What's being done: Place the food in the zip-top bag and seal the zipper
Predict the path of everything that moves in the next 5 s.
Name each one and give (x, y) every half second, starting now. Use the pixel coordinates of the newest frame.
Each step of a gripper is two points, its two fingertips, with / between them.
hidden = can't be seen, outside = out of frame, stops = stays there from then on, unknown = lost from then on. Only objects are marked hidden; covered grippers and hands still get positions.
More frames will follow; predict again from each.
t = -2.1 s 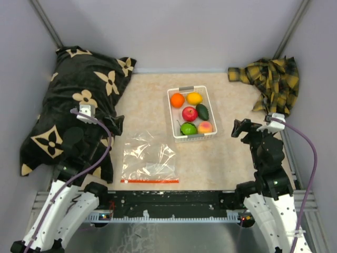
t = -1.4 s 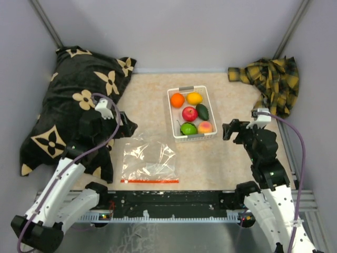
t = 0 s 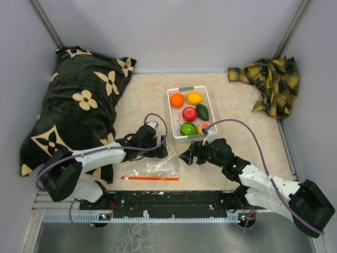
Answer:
clear zip-top bag with orange zipper: (149, 157) (149, 157) (149, 157) (149, 157) (147, 147) (155, 133) (161, 134) (161, 134) (160, 134) (157, 133) (152, 130)
robot's left gripper: (152, 152)/(167, 154) (153, 150)/(168, 151) (142, 157)/(157, 156) (144, 158)/(159, 156) (145, 145)/(159, 148) (150, 143)/(165, 152) (156, 145)/(171, 158) (154, 146)/(168, 157) (152, 145)/(162, 152) (158, 146)/(158, 146) (150, 139)/(150, 139)
robot's right gripper: (180, 155)/(191, 153) (175, 158)/(183, 158) (171, 158)/(177, 158) (172, 157)/(172, 157) (166, 141)/(166, 141) (172, 128)/(172, 128) (175, 130)/(175, 130) (175, 130)/(175, 130) (175, 130)/(175, 130) (172, 129)/(176, 129) (175, 116)/(186, 114)

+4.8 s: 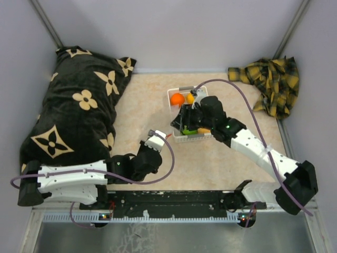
clear zip-top bag with orange zipper: (154, 131) (148, 129) (156, 126) (160, 125) (159, 125) (159, 125) (160, 126) (160, 125) (160, 124) stops
robot's left gripper: (154, 144)/(154, 144) (147, 131)/(147, 131) (161, 119)/(161, 119) (162, 120)/(162, 120) (162, 122)/(162, 122) (161, 122)/(161, 122) (162, 124)/(162, 124) (157, 122)/(157, 122) (147, 123)/(152, 123) (151, 120)/(159, 119) (154, 115)/(168, 114)
robot's right gripper: (172, 123)/(181, 122) (174, 123)/(184, 120) (166, 129)/(176, 125) (167, 126)/(175, 124) (165, 127)/(172, 126) (164, 126)/(170, 124) (163, 128)/(169, 126) (171, 123)/(171, 123) (172, 120)/(173, 120) (167, 123)/(167, 123) (166, 123)/(166, 123)

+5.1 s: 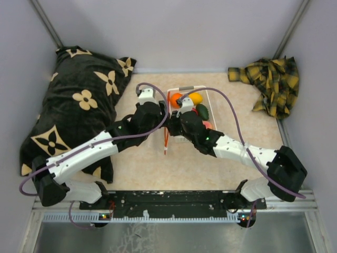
clear zip-top bag with orange zipper: (157, 123) (156, 123) (154, 123) (154, 122) (154, 120) (154, 119) (151, 119) (150, 119) (150, 119) (147, 122) (144, 124)
robot's left gripper: (155, 115)/(168, 114) (152, 113)/(162, 112) (151, 111)/(158, 110) (156, 112)/(156, 112) (147, 104)/(147, 104) (141, 105)/(141, 105) (146, 114)/(146, 114) (146, 113)/(146, 113) (141, 111)/(141, 111) (145, 115)/(145, 115) (146, 115)/(146, 115)
robot's right gripper: (166, 123)/(166, 123) (166, 124)/(166, 124) (164, 124)/(165, 124) (166, 123)/(166, 123) (170, 120)/(170, 119) (168, 118)/(168, 118) (160, 118)/(165, 117) (162, 112)/(163, 112) (166, 114)/(167, 114) (162, 123)/(170, 119) (184, 116)/(198, 113)

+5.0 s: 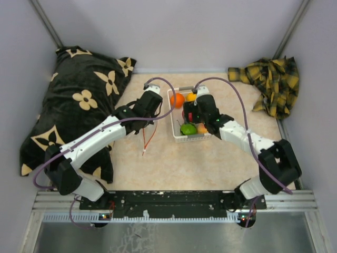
red apple: (190, 114) (190, 114) (189, 113) (188, 113) (187, 112) (188, 113) (177, 117) (168, 120) (163, 122) (161, 123) (161, 125)
robot's left gripper: (146, 115)/(146, 115) (146, 115)/(146, 115) (146, 115)/(146, 115) (146, 115)/(146, 115) (146, 115)/(146, 115) (146, 115)/(146, 115) (147, 113)/(147, 113) (153, 108)/(153, 108) (152, 110)/(152, 110) (153, 108)/(153, 108) (158, 111)/(158, 111)
robot's right gripper: (185, 116)/(200, 113) (183, 112)/(198, 108) (182, 113)/(196, 110) (181, 116)/(195, 113) (181, 118)/(195, 114) (181, 117)/(195, 113) (169, 125)/(181, 117) (157, 127)/(166, 116) (152, 128)/(160, 118) (153, 131)/(160, 119) (153, 137)/(159, 123)

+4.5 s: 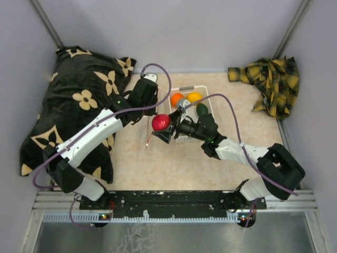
clear zip-top bag with orange zipper: (146, 121) (148, 121) (151, 122) (154, 120) (157, 119) (156, 122) (154, 124) (153, 127) (152, 124) (155, 120) (160, 118)
red apple: (161, 123) (161, 125) (161, 126) (163, 126) (164, 125) (168, 122) (170, 120) (170, 115) (168, 120) (166, 126) (167, 125)
robot's left gripper: (153, 108)/(153, 108) (158, 111)/(158, 111) (161, 112)/(161, 112) (159, 114)/(159, 114) (167, 117)/(167, 117) (167, 117)/(167, 117) (162, 120)/(162, 120) (161, 121)/(161, 121) (162, 117)/(162, 117) (168, 114)/(168, 114) (170, 116)/(170, 116)
robot's right gripper: (153, 131)/(160, 119) (153, 137)/(158, 124) (153, 135)/(160, 121) (157, 131)/(164, 119) (156, 132)/(163, 121) (162, 126)/(170, 117) (162, 127)/(168, 119) (161, 121)/(167, 114) (161, 124)/(168, 116) (156, 134)/(164, 122) (159, 133)/(167, 120)

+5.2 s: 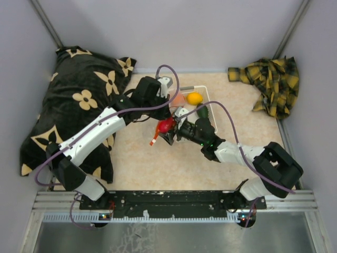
clear zip-top bag with orange zipper: (161, 117) (162, 117) (159, 119) (154, 124) (152, 125) (153, 123) (153, 124) (150, 127) (153, 125) (150, 125) (142, 125)
red apple: (166, 125) (169, 118) (167, 119) (163, 123) (161, 126) (163, 123) (167, 121) (165, 126) (164, 129) (167, 129) (175, 123)
robot's left gripper: (171, 116)/(171, 116) (171, 118)/(171, 118) (172, 119)/(172, 119) (168, 114)/(168, 114) (162, 115)/(162, 115) (163, 118)/(163, 118) (166, 120)/(166, 120) (166, 120)/(166, 120) (166, 121)/(166, 121) (162, 118)/(162, 118) (154, 117)/(154, 117)
robot's right gripper: (159, 132)/(168, 119) (162, 122)/(174, 114) (157, 127)/(167, 117) (157, 129)/(166, 117) (153, 134)/(159, 121) (159, 125)/(169, 116) (158, 127)/(167, 117) (155, 137)/(161, 123) (157, 139)/(162, 122) (159, 135)/(165, 118) (168, 128)/(178, 116)

